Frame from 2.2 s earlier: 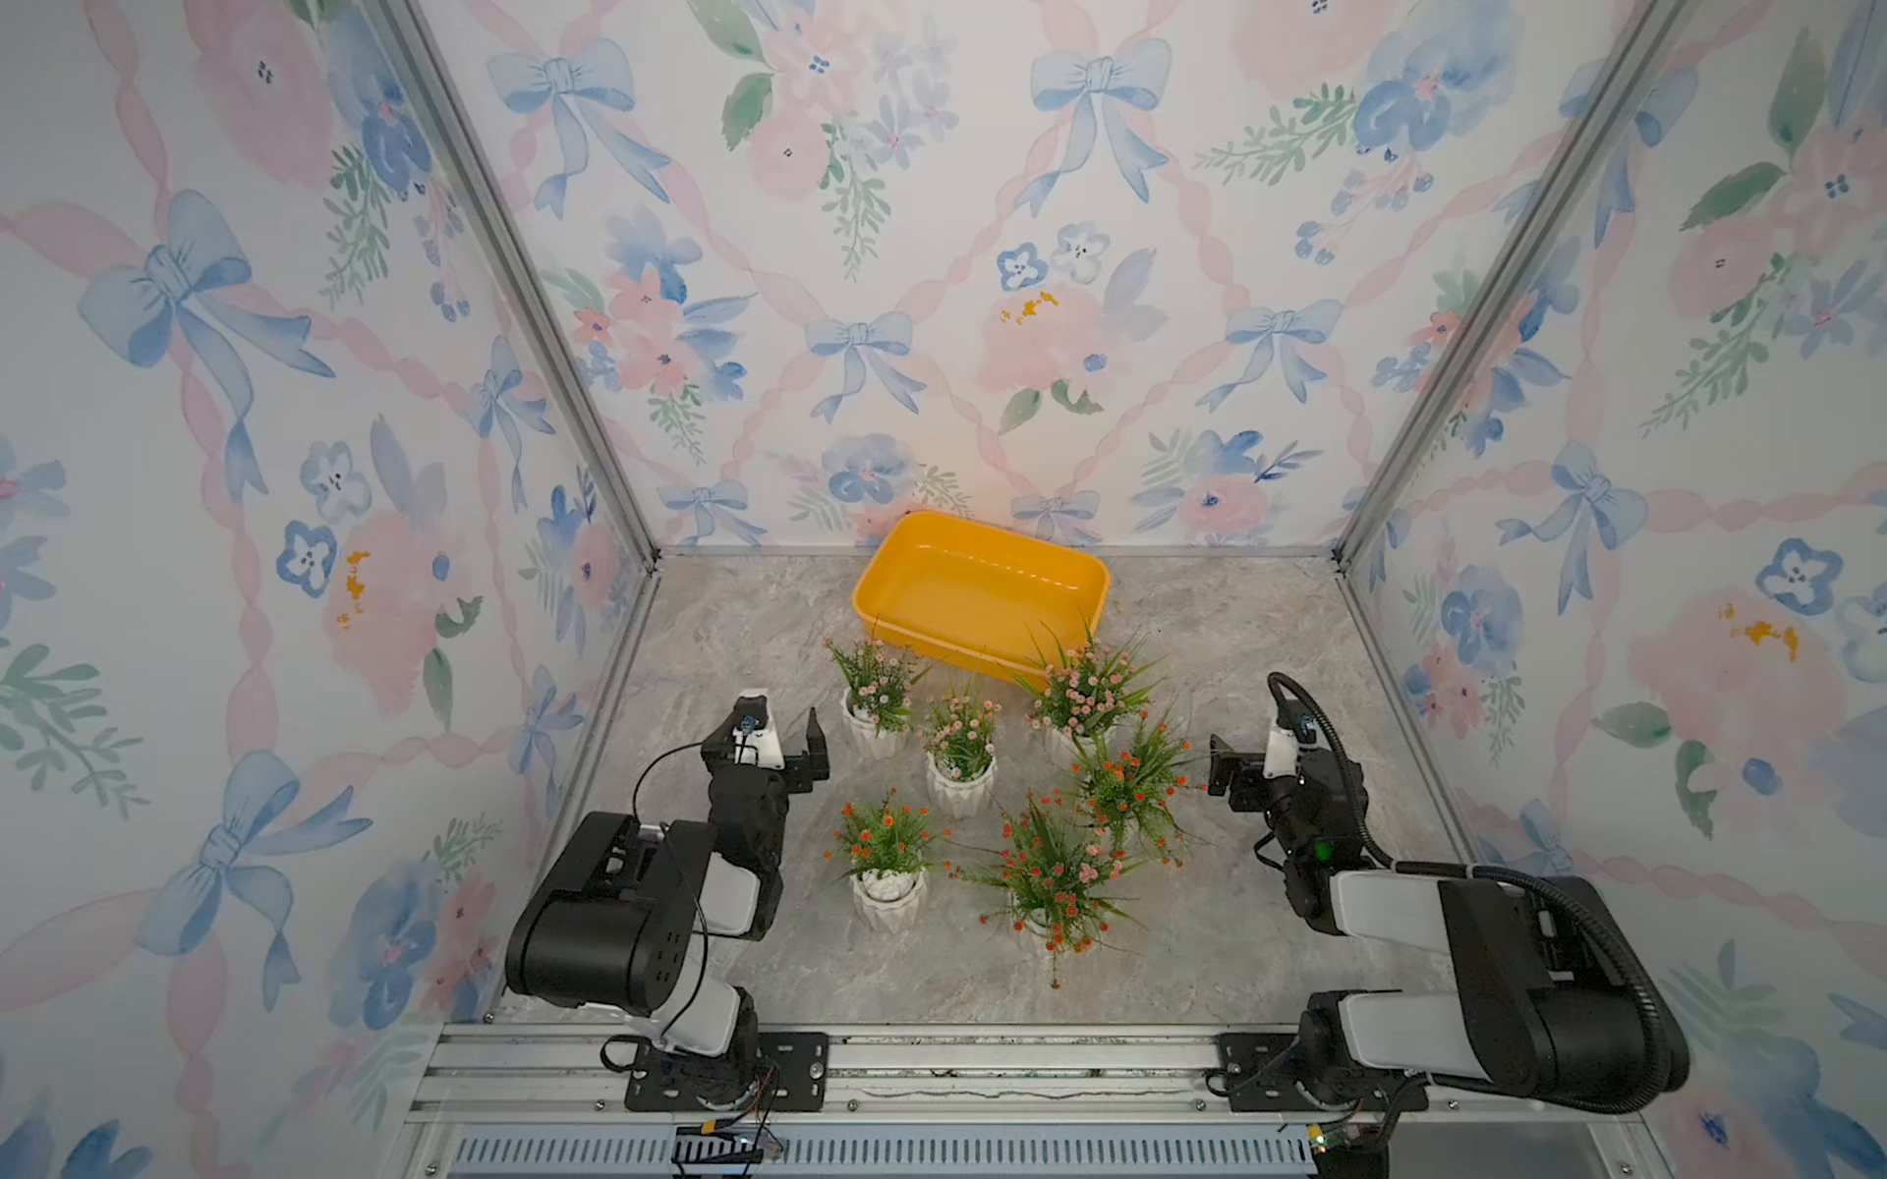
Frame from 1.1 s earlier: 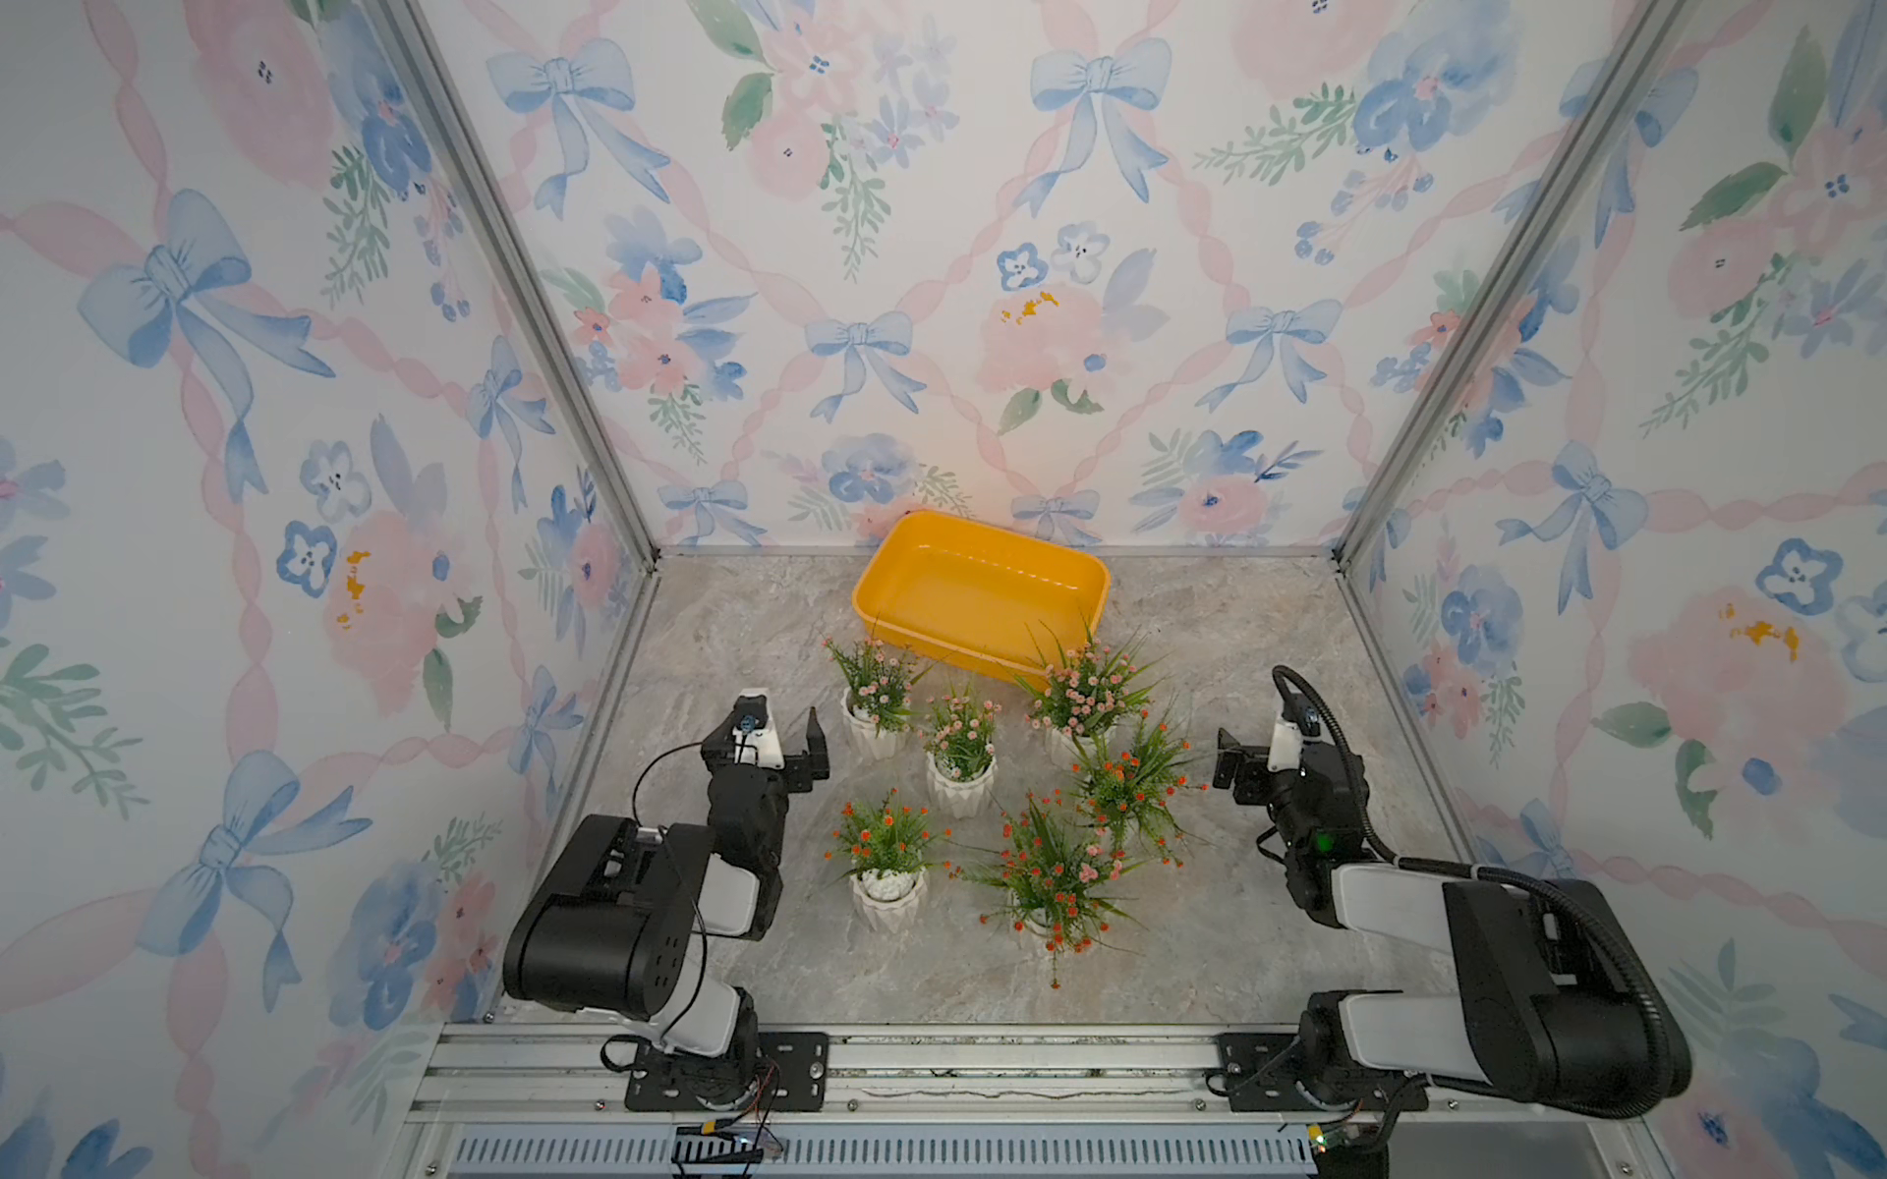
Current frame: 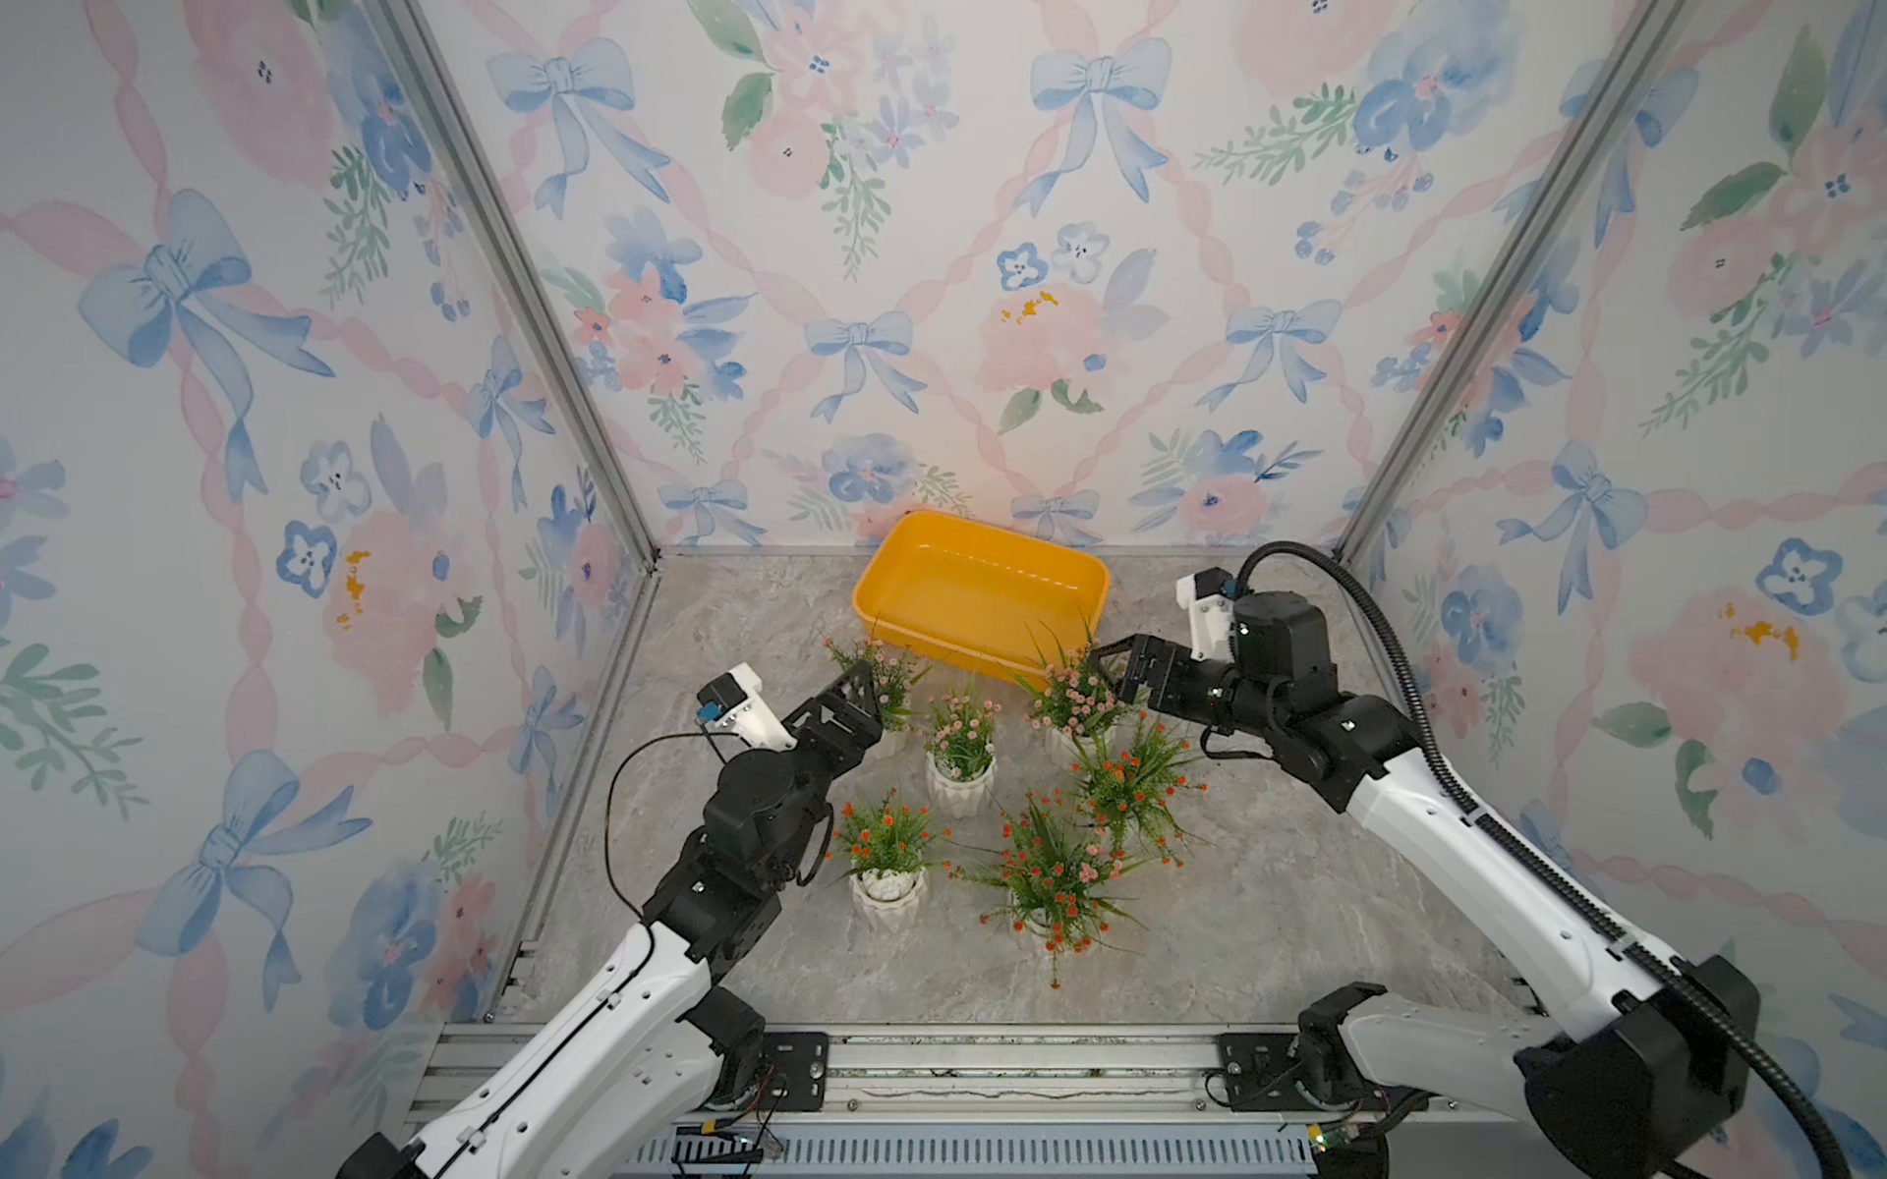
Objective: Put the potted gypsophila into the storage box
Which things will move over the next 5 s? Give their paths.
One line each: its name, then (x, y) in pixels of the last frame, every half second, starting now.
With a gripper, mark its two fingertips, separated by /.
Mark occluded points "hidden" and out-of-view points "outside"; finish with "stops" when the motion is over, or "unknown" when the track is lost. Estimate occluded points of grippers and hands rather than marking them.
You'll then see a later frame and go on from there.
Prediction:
left gripper: (829, 681)/(876, 669) (831, 647)/(873, 635) (833, 613)/(871, 601) (827, 620)/(861, 625) (827, 676)/(855, 713) (841, 679)/(863, 720) (845, 672)/(864, 711) (851, 673)/(867, 711) (857, 674)/(870, 713) stops
right gripper: (1088, 654)/(1129, 640) (1062, 634)/(1101, 616) (1036, 614)/(1073, 592) (1032, 598)/(1066, 575) (1094, 607)/(1124, 566) (1131, 630)/(1163, 579) (1143, 640)/(1175, 589) (1154, 651)/(1186, 601) (1162, 660)/(1194, 610) stops

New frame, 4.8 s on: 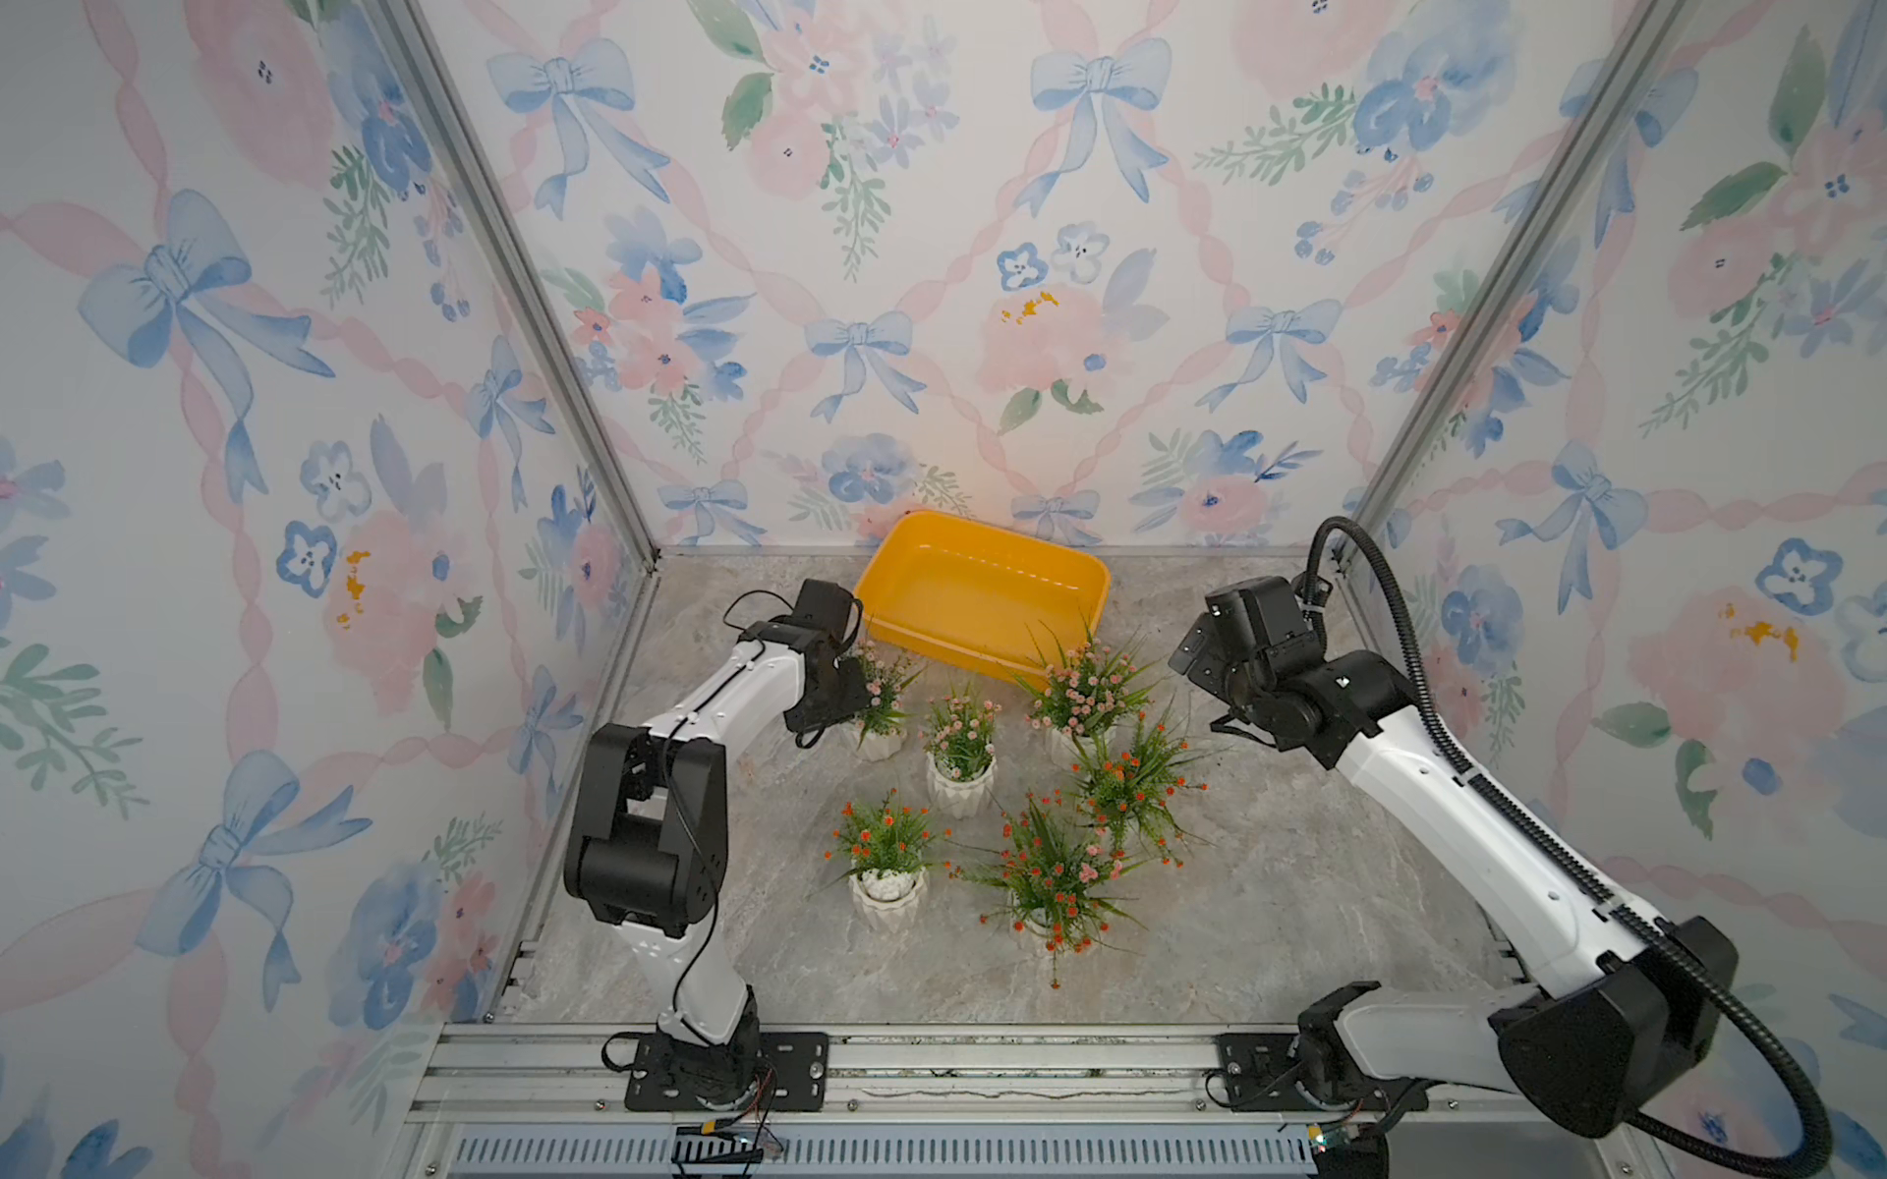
pink flowers in white pot: (879, 699) (879, 699) (876, 672) (896, 613) (905, 601) (914, 590) (906, 602) (891, 627) (888, 609) (893, 587) (893, 584)
left gripper: (864, 675)/(870, 710) (867, 687)/(870, 704) (870, 657)/(873, 675) (890, 598)/(893, 616) (897, 588)/(900, 606) (903, 578)/(906, 595) (896, 588)/(899, 605) (885, 612)/(888, 630) (883, 591)/(886, 609) (887, 572)/(890, 589) (887, 564)/(890, 592)
right gripper: (1168, 663)/(1200, 616) (1174, 666)/(1203, 619) (1171, 678)/(1200, 628) (1174, 696)/(1197, 640) (1175, 694)/(1201, 640) (1176, 693)/(1205, 640) (1179, 690)/(1206, 640) (1179, 690)/(1206, 640) (1181, 690)/(1208, 641) (1191, 693)/(1221, 646) (1196, 698)/(1223, 650)

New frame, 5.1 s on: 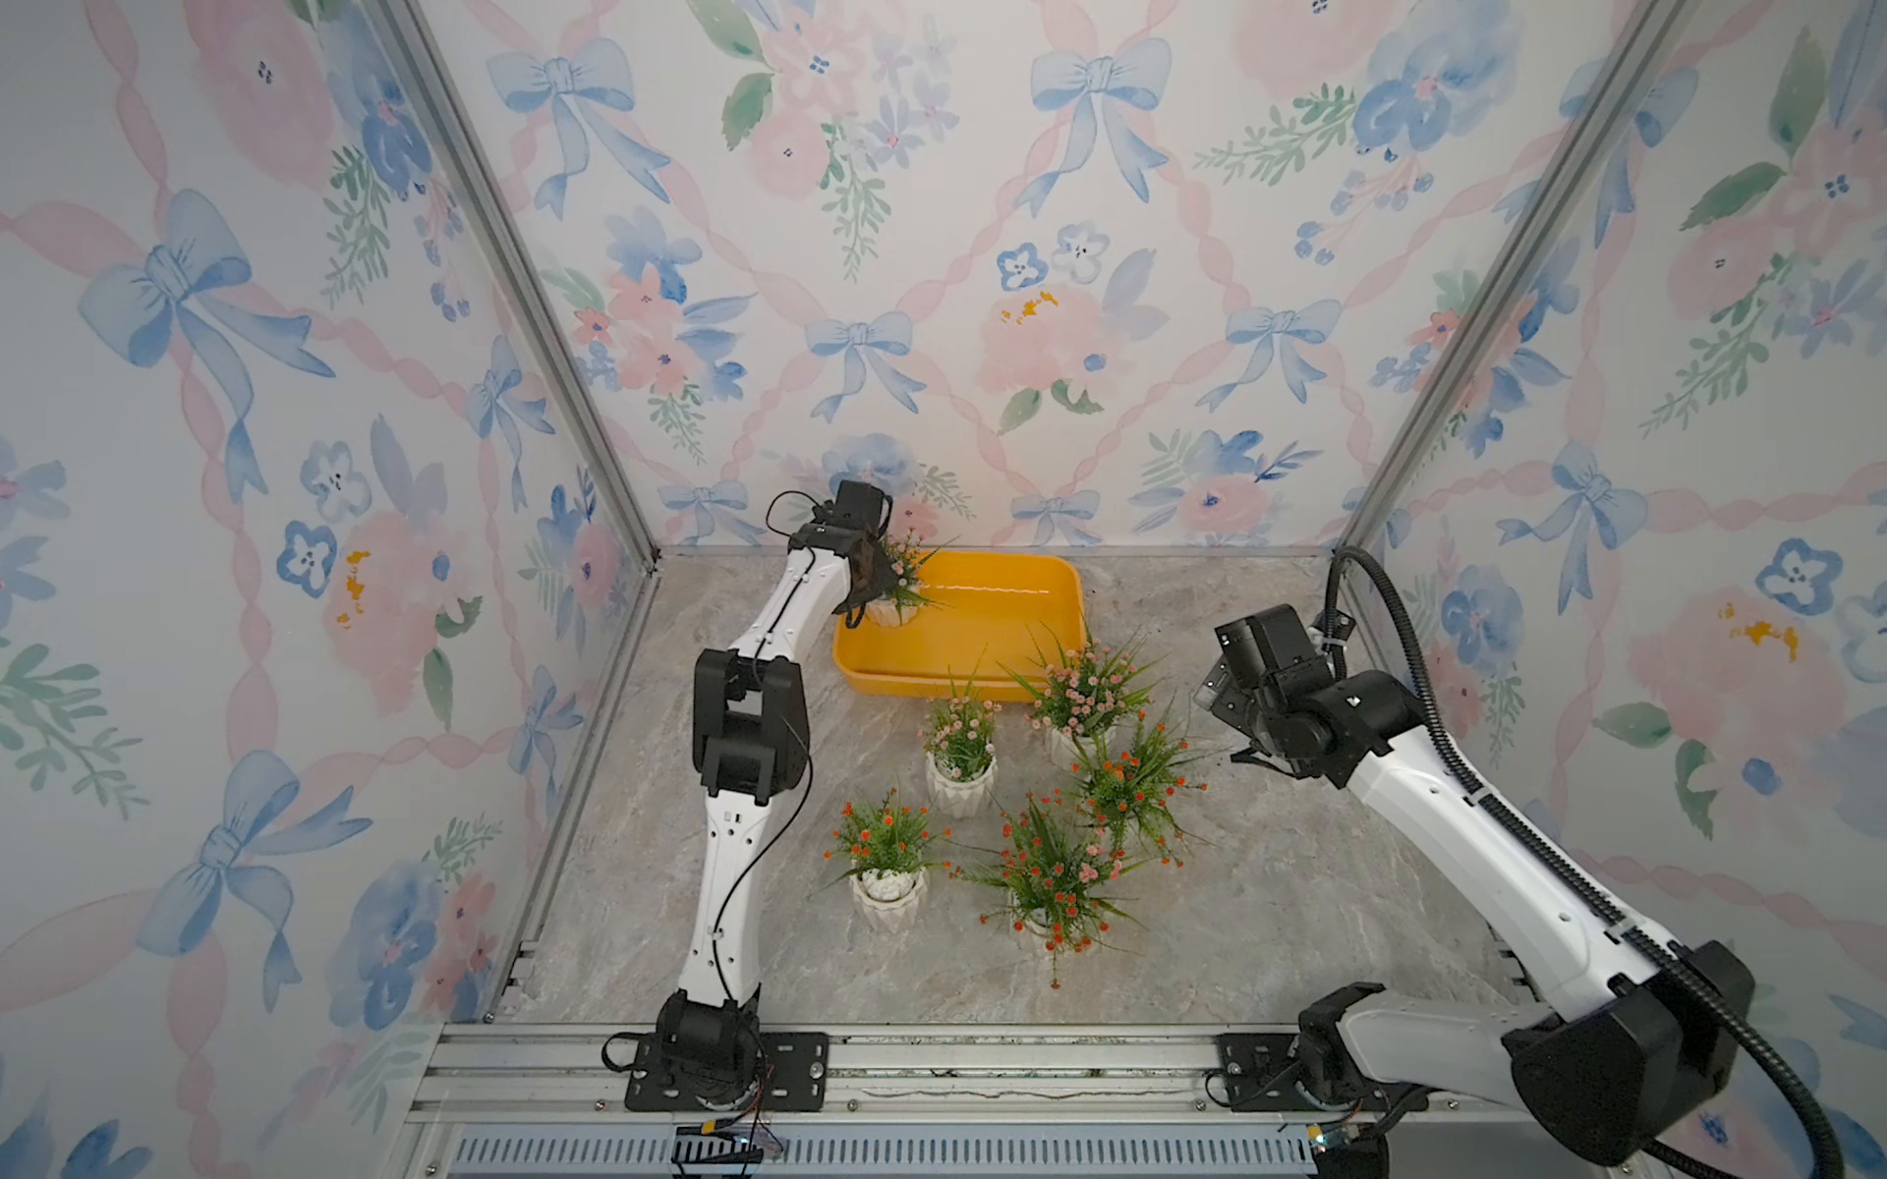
small flowering plant in white pot: (961, 749) (961, 749) (961, 749) (961, 749) (961, 749) (961, 749) (963, 749) (967, 753) (965, 749) (958, 734) (914, 663)
left gripper: (887, 563)/(890, 592) (887, 548)/(893, 584) (882, 536)/(890, 575) (870, 551)/(880, 594) (888, 648)/(892, 703) (924, 698)/(923, 754) (952, 714)/(943, 769) (961, 721)/(955, 761) (959, 723)/(956, 744) (952, 710)/(949, 731) (899, 640)/(899, 660)

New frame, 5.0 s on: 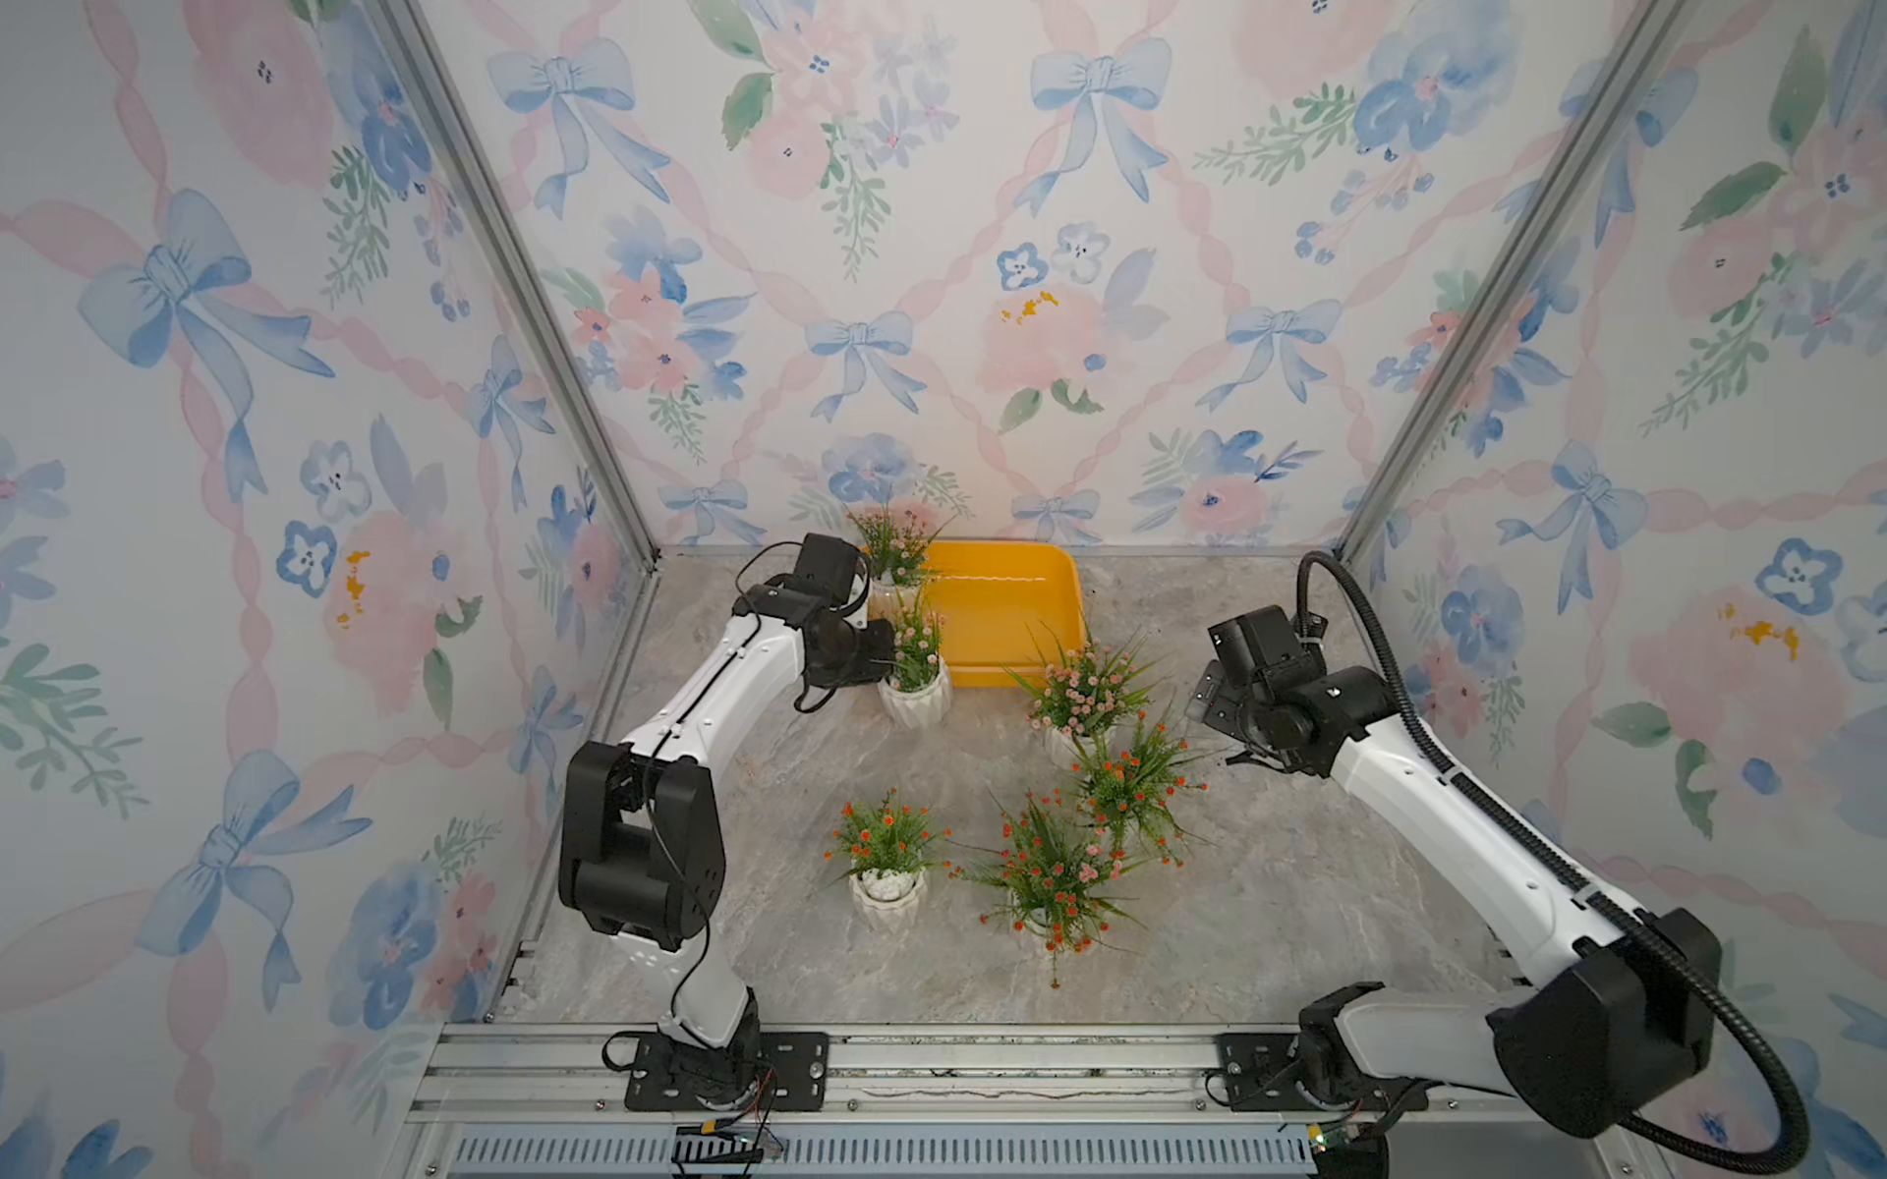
small flowering plant in white pot: (914, 663) (902, 604) (892, 609) stops
left gripper: (899, 640)/(899, 660) (879, 581)/(882, 601) (879, 583)/(879, 604) (873, 584)/(876, 608) (873, 582)/(876, 623) (870, 557)/(877, 605) (859, 547)/(872, 597) (850, 597)/(868, 647) (846, 654)/(869, 704) (890, 674)/(908, 724) (899, 672)/(917, 722)
right gripper: (1185, 710)/(1212, 663) (1188, 704)/(1215, 654) (1193, 704)/(1220, 657) (1195, 704)/(1222, 657) (1201, 702)/(1228, 655) (1210, 704)/(1237, 656) (1217, 700)/(1244, 650) (1193, 705)/(1219, 654) (1159, 720)/(1176, 667) (1115, 722)/(1129, 674) (1101, 725)/(1113, 680)

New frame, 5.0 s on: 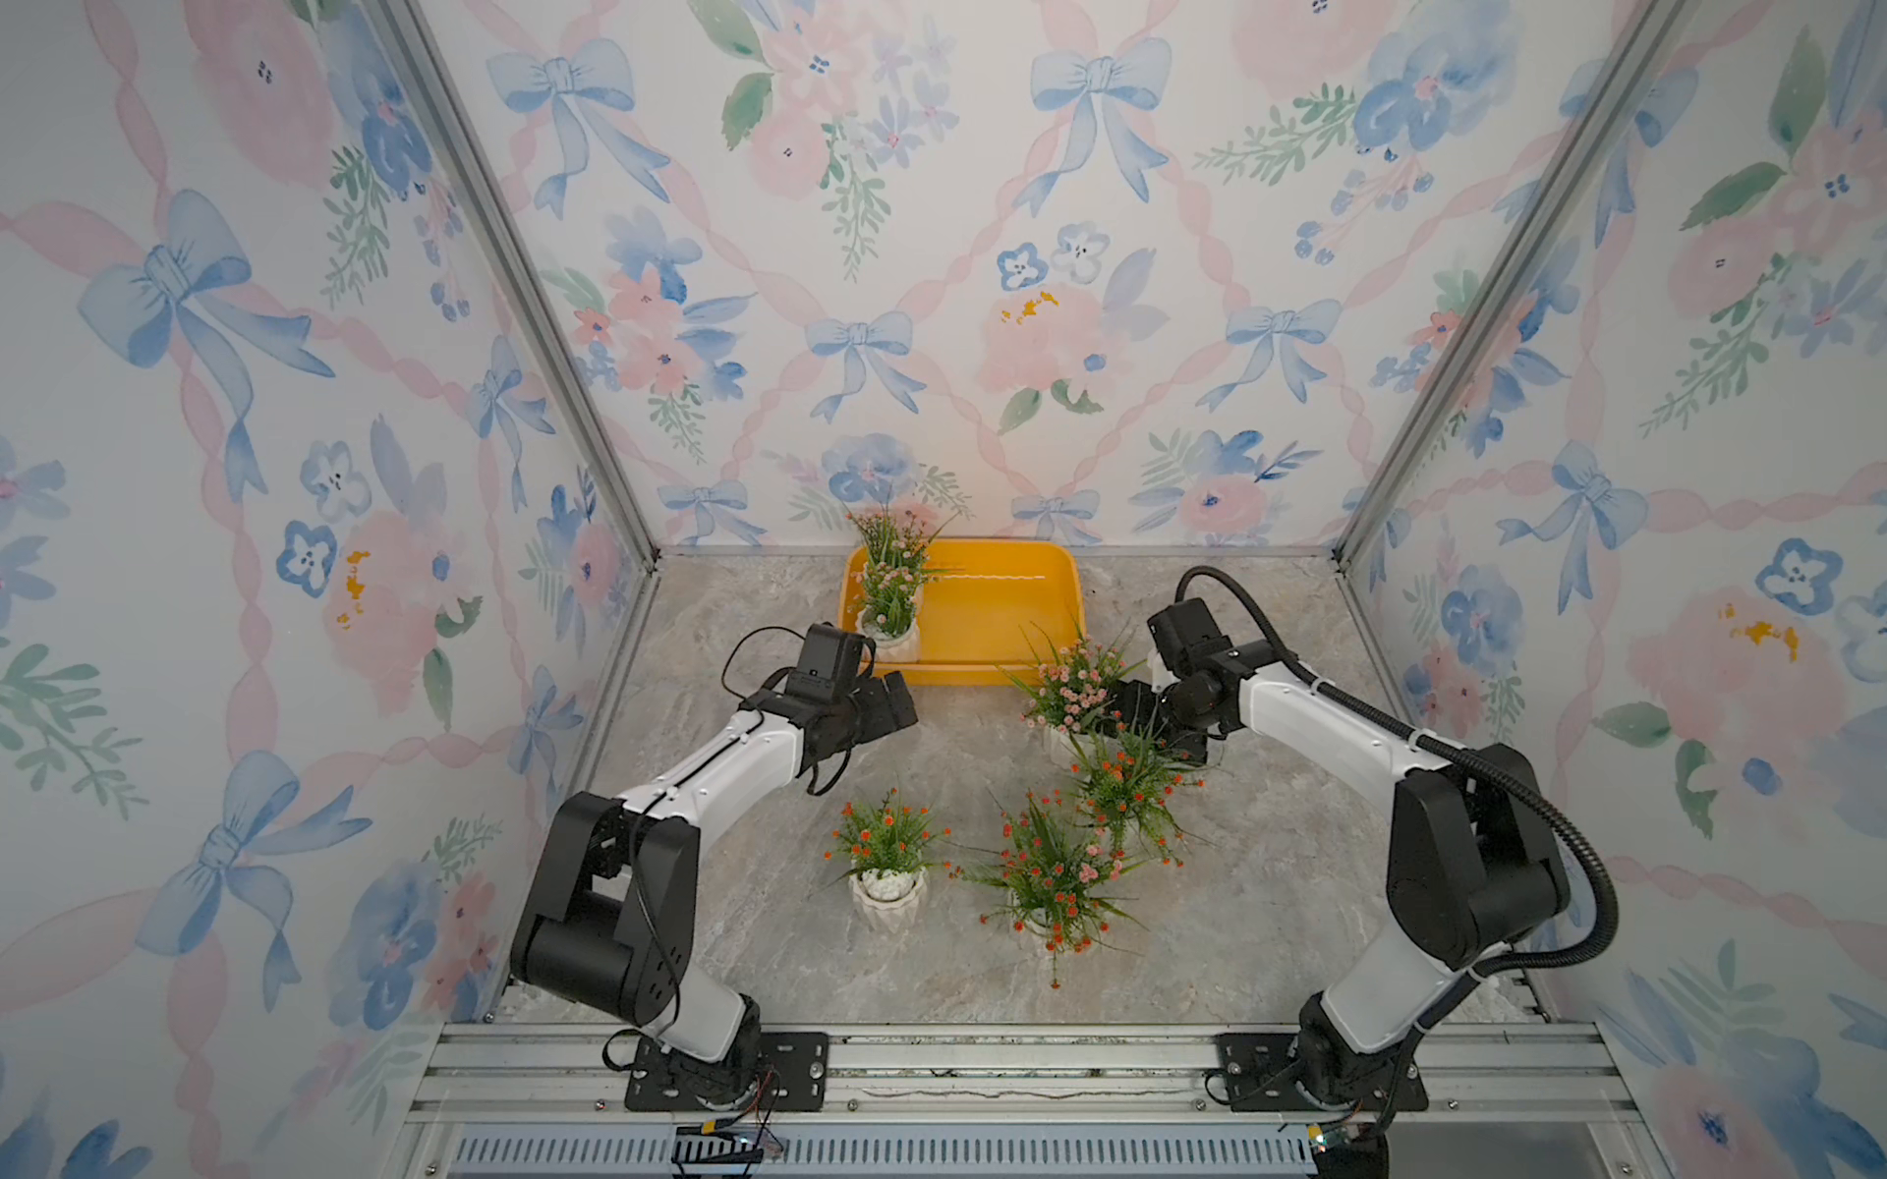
bushy pink flowers in white pot: (1076, 702) (1074, 702) (1077, 702) (1078, 699) (1077, 668) (1072, 608) (1039, 578) stops
left gripper: (899, 672)/(917, 722) (903, 674)/(921, 724) (907, 670)/(924, 721) (911, 664)/(927, 714) (911, 656)/(928, 706) (908, 646)/(923, 695) (886, 637)/(902, 685) (853, 640)/(874, 690) (846, 643)/(866, 693) (841, 648)/(862, 697) (833, 654)/(856, 703)
right gripper: (1100, 725)/(1112, 681) (1095, 715)/(1105, 679) (1098, 704)/(1104, 683) (1100, 696)/(1106, 676) (1100, 669)/(1106, 648) (1093, 614)/(1099, 594) (1061, 587)/(1067, 566) (1039, 588)/(1045, 567) (1032, 592)/(1038, 571) (1032, 588)/(1039, 564) (1034, 582)/(1047, 543)

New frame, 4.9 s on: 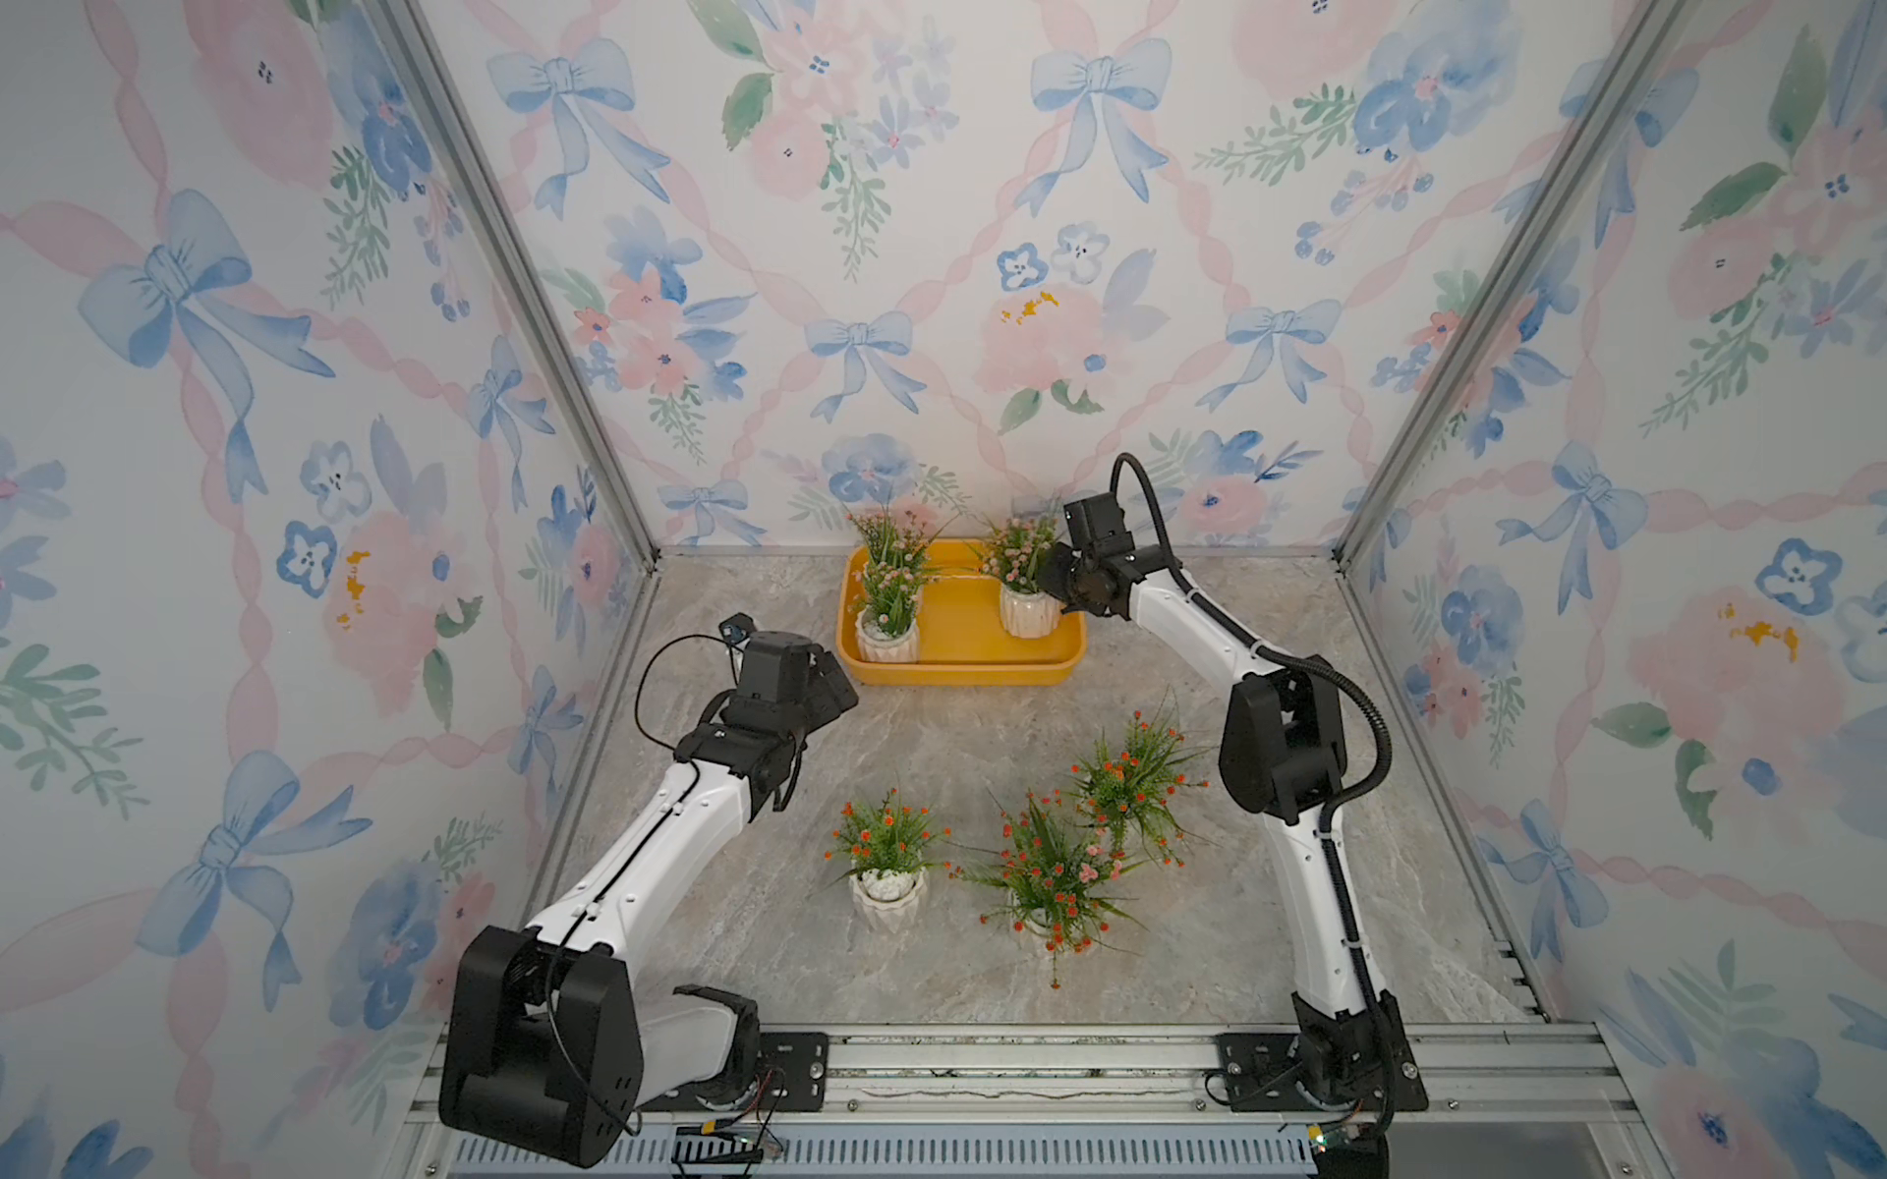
bushy pink flowers in white pot: (1026, 572) (1026, 572) (1027, 571) (1029, 569) (1029, 569) (1029, 569) (1032, 566) (1032, 563) (1001, 554) (982, 545) (982, 545)
left gripper: (834, 654)/(858, 702) (831, 656)/(855, 706) (848, 652)/(869, 703) (913, 633)/(924, 686) (1024, 624)/(1027, 680) (1073, 612)/(1074, 662) (1070, 595)/(1082, 640) (1061, 592)/(1073, 634) (1026, 585)/(1038, 626) (1012, 587)/(1025, 626) (1048, 579)/(1065, 609)
right gripper: (1032, 584)/(1044, 548) (1042, 585)/(1058, 542) (1056, 593)/(1076, 549) (1084, 608)/(1111, 563) (1157, 616)/(1187, 569) (1217, 657)/(1253, 610) (1247, 693)/(1288, 646) (1265, 707)/(1306, 663) (1266, 716)/(1310, 673) (1264, 719)/(1305, 678) (1271, 731)/(1310, 689)

